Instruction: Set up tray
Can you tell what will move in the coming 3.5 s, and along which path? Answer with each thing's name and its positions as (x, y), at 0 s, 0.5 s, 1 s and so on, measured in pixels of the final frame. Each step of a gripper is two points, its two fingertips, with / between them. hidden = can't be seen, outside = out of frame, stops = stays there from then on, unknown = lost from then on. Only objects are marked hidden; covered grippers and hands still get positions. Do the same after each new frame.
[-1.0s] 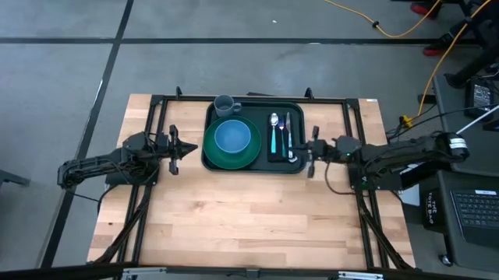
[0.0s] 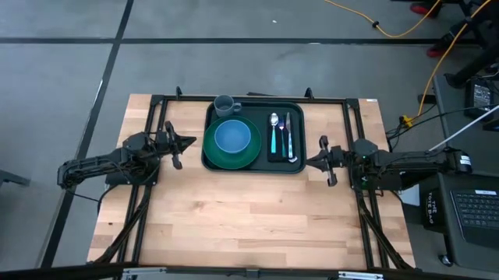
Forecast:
robot's right gripper: (304, 163)/(304, 162) (304, 163)/(304, 162) (311, 175)/(311, 174) (316, 175)/(316, 175) stops

